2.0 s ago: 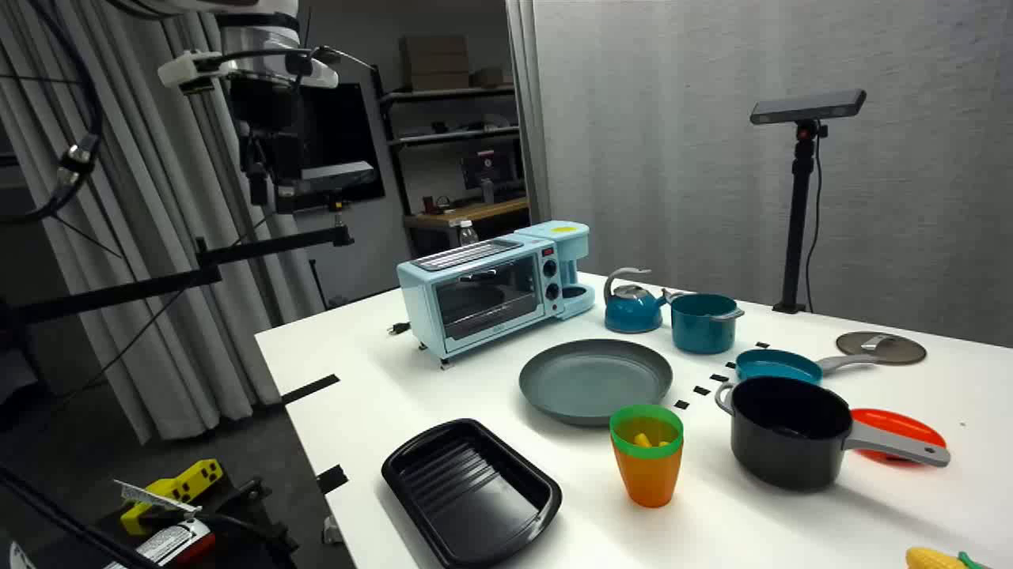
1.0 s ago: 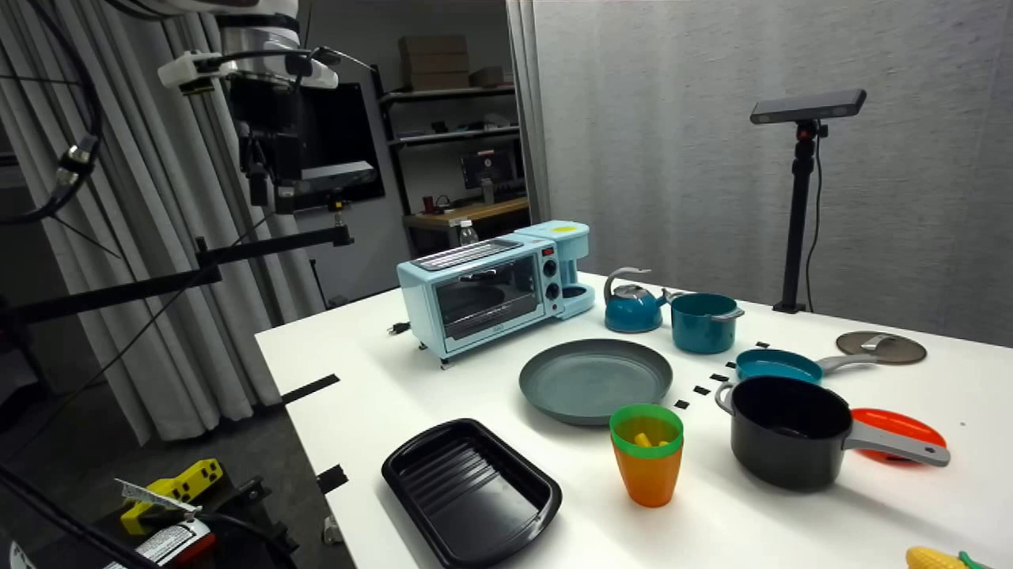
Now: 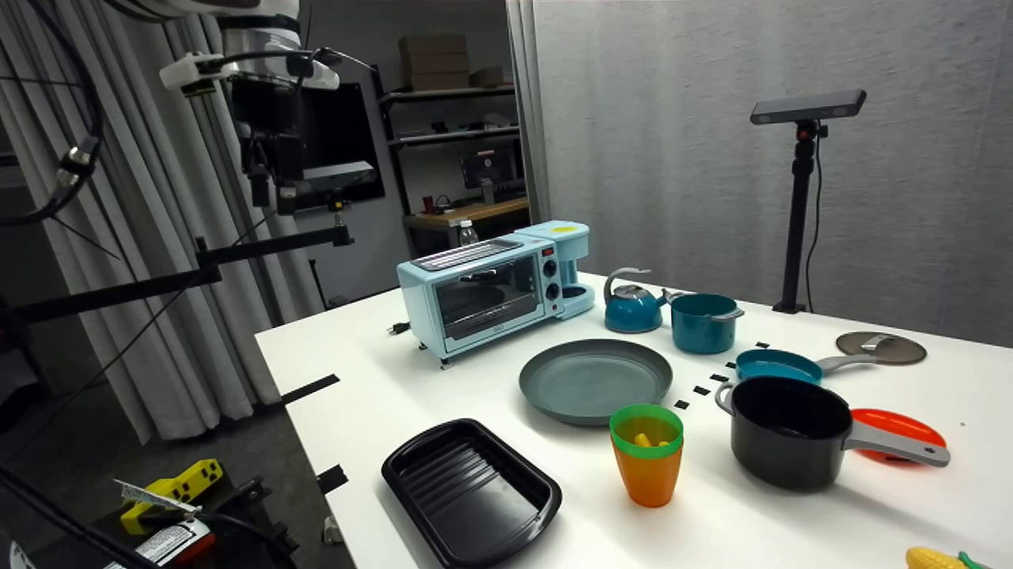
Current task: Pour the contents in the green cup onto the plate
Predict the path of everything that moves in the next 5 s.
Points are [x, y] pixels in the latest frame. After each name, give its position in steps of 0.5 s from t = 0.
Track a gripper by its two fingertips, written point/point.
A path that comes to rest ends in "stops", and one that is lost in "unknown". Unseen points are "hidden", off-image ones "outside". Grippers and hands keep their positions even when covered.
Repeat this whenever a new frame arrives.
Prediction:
gripper: [287, 212]/[264, 205] [313, 208]/[292, 205] [321, 208]/[304, 208] [321, 208]/[304, 208] [321, 209]/[304, 208] [383, 215]/[367, 215] [410, 223]/[391, 221] [429, 230]/[409, 230] [471, 248]/[449, 252] [502, 274]/[480, 276] [505, 277]/[483, 279]

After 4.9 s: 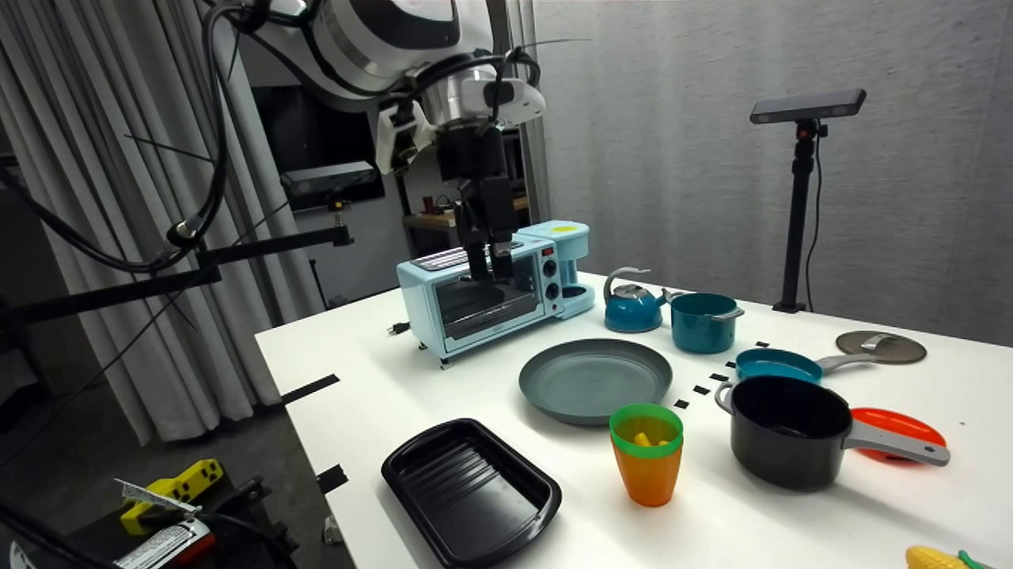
green cup nested in orange cup: [647, 454] [647, 454] [647, 454] [647, 454] [647, 454] [647, 454] [647, 454] [647, 454] [647, 454] [654, 453] [669, 451]
yellow toy fries: [647, 449] [647, 449] [647, 449] [647, 449] [647, 449] [647, 449] [647, 449] hidden hidden hidden [669, 446]
gripper: [505, 277]/[483, 279] [506, 280]/[484, 282] [553, 321]/[528, 322] [605, 365]/[561, 360] [615, 386]/[563, 379] [613, 387]/[563, 379] [638, 381]/[588, 378] [654, 484]/[595, 469] [656, 490]/[597, 475] [656, 492]/[594, 475] [710, 475]/[633, 458]

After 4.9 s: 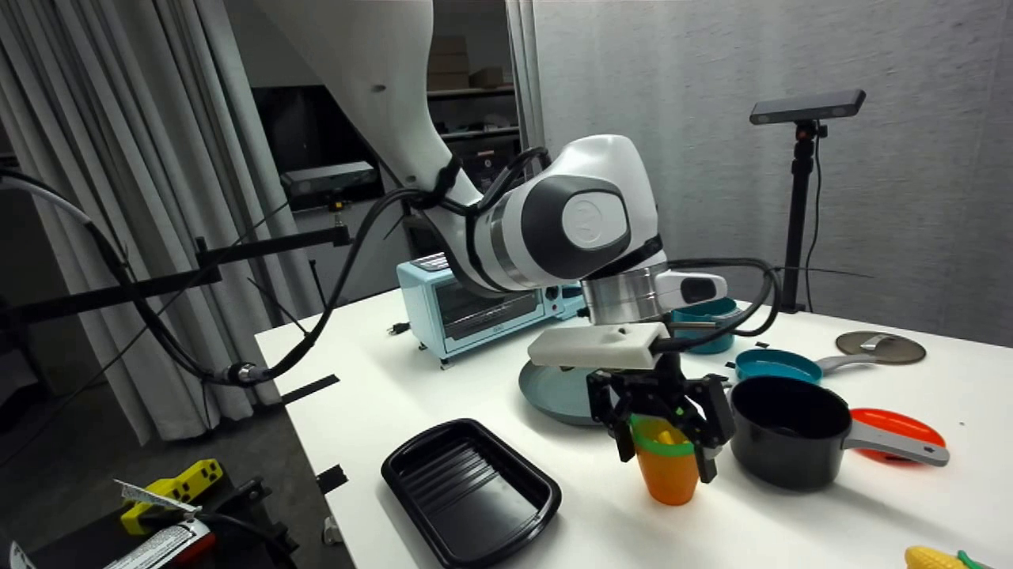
green cup nested in orange cup: [668, 452] [670, 448] [672, 444] [674, 424] [664, 373] [654, 322] [653, 301] [654, 284] [654, 269] [654, 243] [656, 202]
gripper: [703, 477]/[629, 459] [714, 472]/[633, 459] [705, 462]/[639, 454] [713, 442]/[648, 437] [710, 376]/[649, 380] [686, 318]/[634, 336] [679, 289]/[632, 318] [680, 261]/[643, 298] [668, 249]/[645, 288] [661, 225]/[649, 265] [653, 177]/[653, 218]

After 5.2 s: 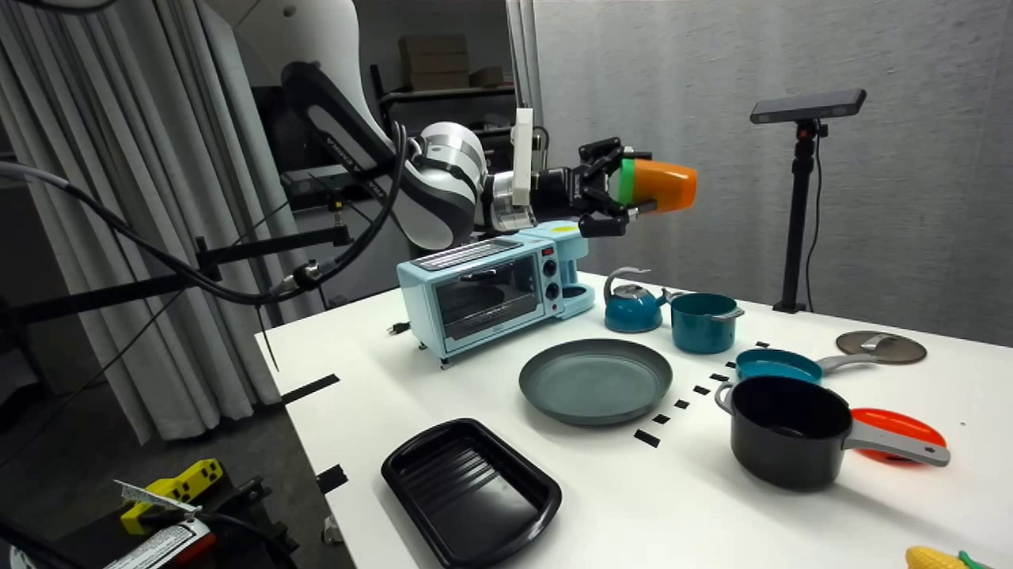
green cup nested in orange cup: [657, 185] [647, 190] [636, 185] [627, 170] [618, 154] [616, 147] [632, 158] [672, 192] [712, 226] [687, 281] [665, 343]
yellow toy fries: hidden hidden [585, 365] [581, 382] [574, 334] [573, 380] [589, 387] stops
gripper: [653, 158]/[657, 201] [645, 161]/[651, 204] [628, 158]/[638, 196] [620, 149]/[634, 184] [604, 131]/[625, 160] [601, 125]/[623, 152] [619, 134]/[637, 166] [683, 151]/[684, 196] [728, 196]/[702, 245] [722, 261]/[671, 300] [707, 336]/[638, 353]

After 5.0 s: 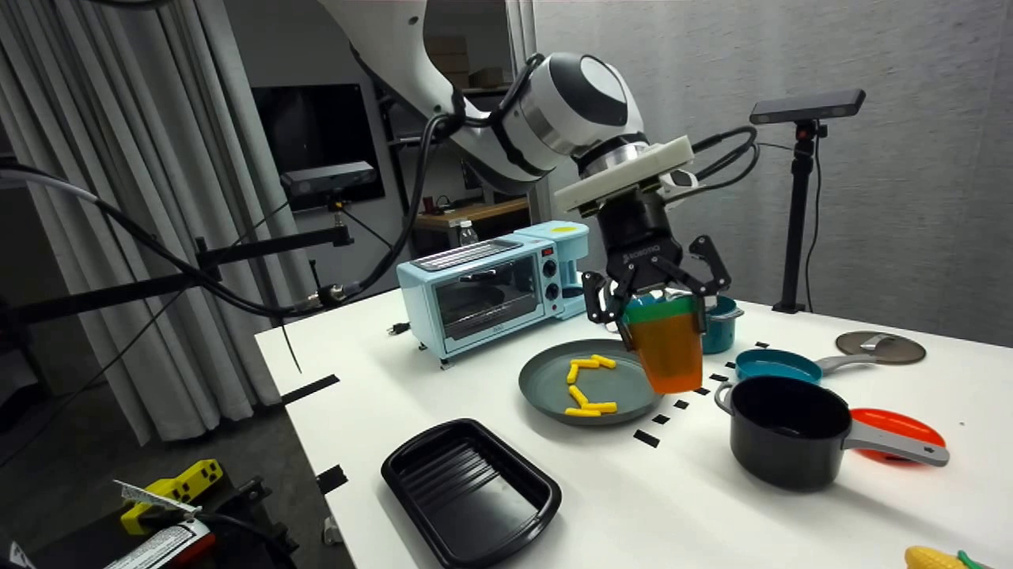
green cup nested in orange cup: [665, 343] [642, 373] [637, 397] [639, 418] [641, 419] [651, 422] [660, 423] stops
gripper: [707, 336]/[638, 353] [663, 394]/[603, 385] [663, 410]/[611, 396] [662, 440]/[611, 423] [670, 440]/[608, 419] [686, 430]/[623, 412] [699, 405]/[633, 390] [690, 360]/[625, 352] [644, 333]/[585, 329] [628, 335]/[571, 330] [627, 336]/[570, 331]

